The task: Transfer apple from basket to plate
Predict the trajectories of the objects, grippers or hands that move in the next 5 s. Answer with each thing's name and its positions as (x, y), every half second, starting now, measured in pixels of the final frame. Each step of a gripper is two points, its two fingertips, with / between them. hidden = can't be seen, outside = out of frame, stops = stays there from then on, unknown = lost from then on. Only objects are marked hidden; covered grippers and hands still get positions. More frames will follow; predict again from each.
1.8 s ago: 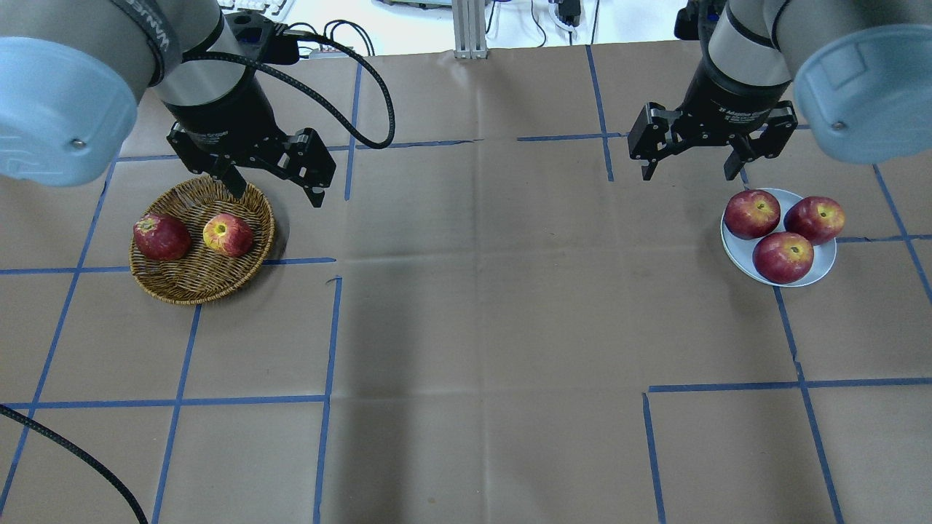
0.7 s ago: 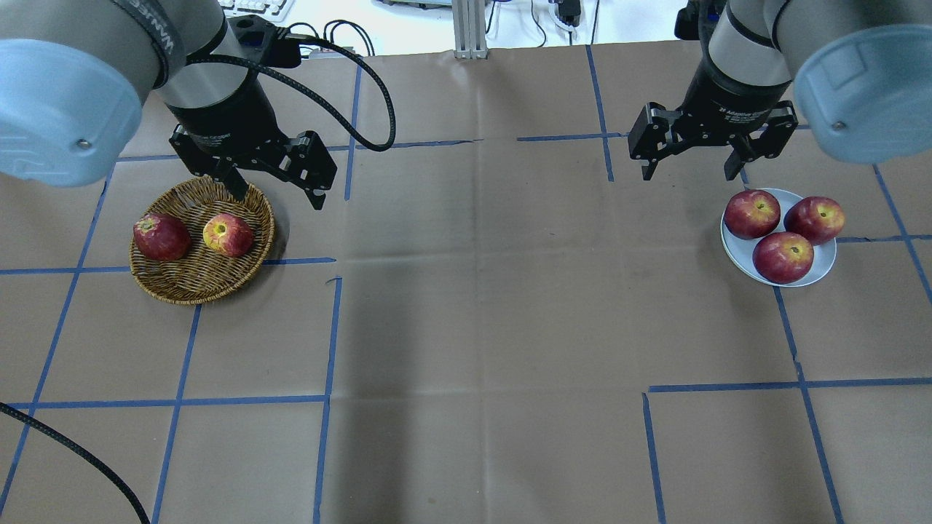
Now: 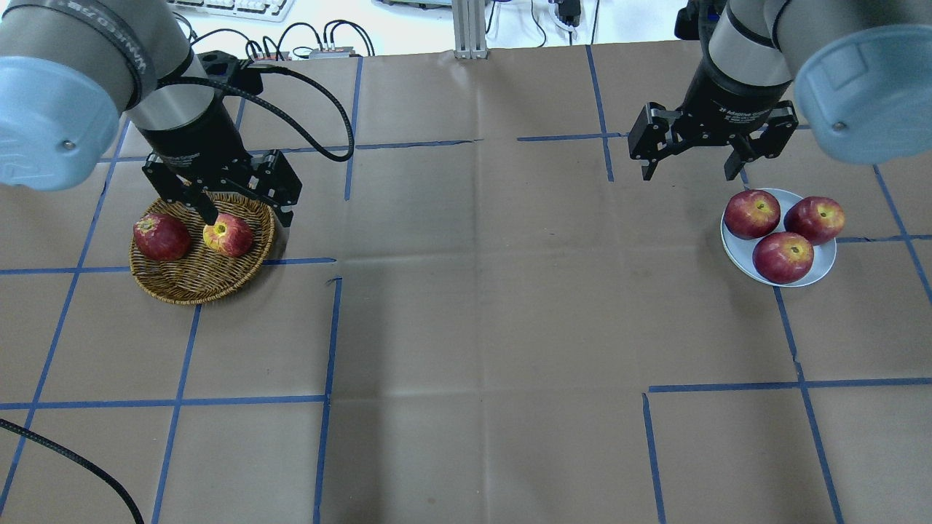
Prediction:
red-yellow apple: (227, 234) (227, 234) (227, 234) (227, 234) (227, 234) (227, 234) (222, 228) (230, 213) (316, 207) (426, 214) (472, 223)
robot's left gripper: (219, 219)/(287, 221) (183, 213)/(241, 223) (182, 225)/(231, 239) (193, 221)/(238, 236) (203, 220)/(245, 237) (212, 227)/(250, 244) (219, 229)/(244, 240) (220, 213)/(246, 220) (301, 201)/(331, 204) (415, 214)/(444, 216) (465, 223)/(493, 226)

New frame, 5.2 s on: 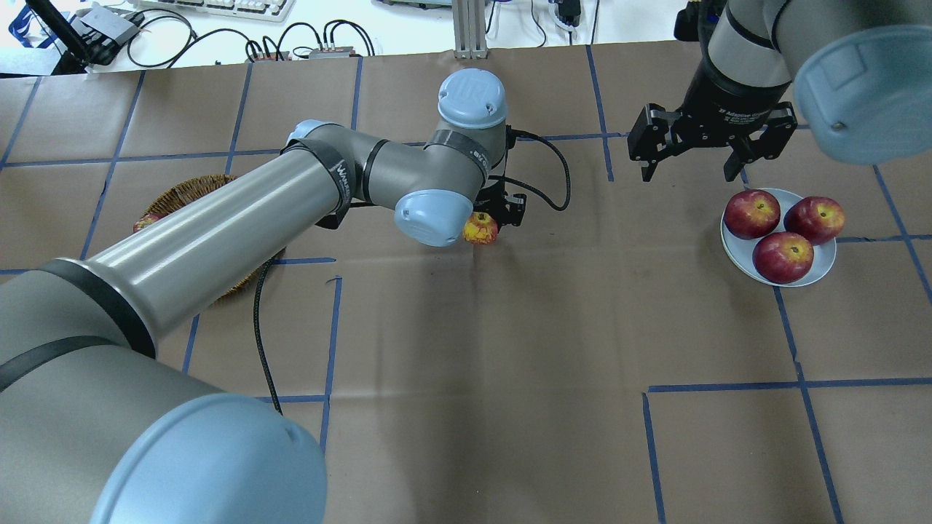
robot's left gripper: (467, 225)/(495, 228) (464, 231)/(492, 235) (460, 232)/(494, 236) (447, 209)/(498, 214) (376, 182)/(440, 188) (289, 208)/(366, 217) (268, 215)/(343, 227) (249, 211)/(324, 221) (248, 209)/(322, 222) (246, 213)/(320, 225) (236, 225)/(310, 236)
robot's right gripper: (649, 174)/(724, 175) (649, 174)/(724, 174) (649, 174)/(724, 174) (648, 174)/(724, 174) (648, 174)/(724, 174) (638, 167)/(712, 168) (546, 159)/(615, 161) (474, 171)/(536, 174) (457, 197)/(512, 199) (458, 217)/(509, 219) (462, 228)/(509, 229)

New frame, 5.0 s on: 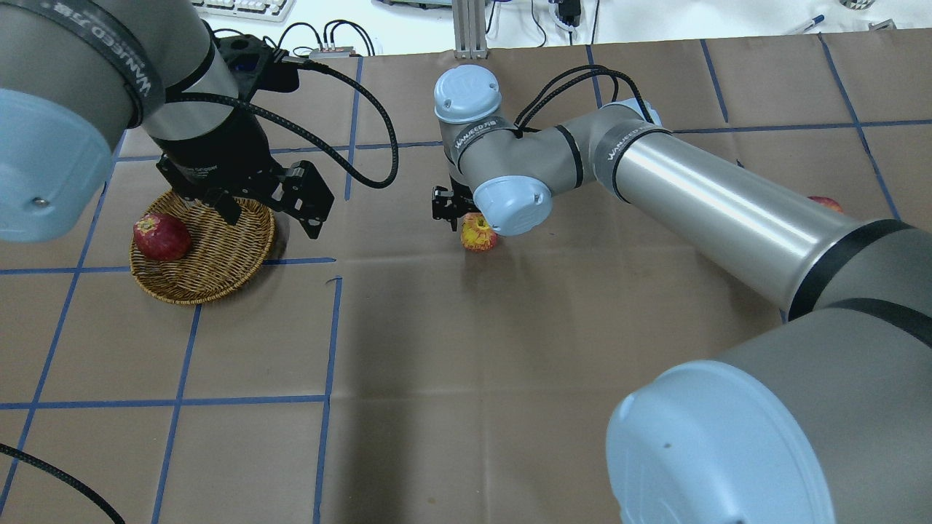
red-yellow apple: (481, 229) (482, 219) (583, 206) (697, 192) (800, 180) (803, 192) (806, 204) stops
robot's right gripper: (462, 228)/(508, 229) (471, 222)/(500, 223) (520, 178)/(551, 178) (672, 157)/(705, 153) (776, 187)/(807, 178) (792, 210)/(821, 200) (790, 214)/(819, 204) (783, 212)/(833, 197) (790, 190)/(847, 170) (752, 157)/(817, 143) (673, 169)/(747, 165)

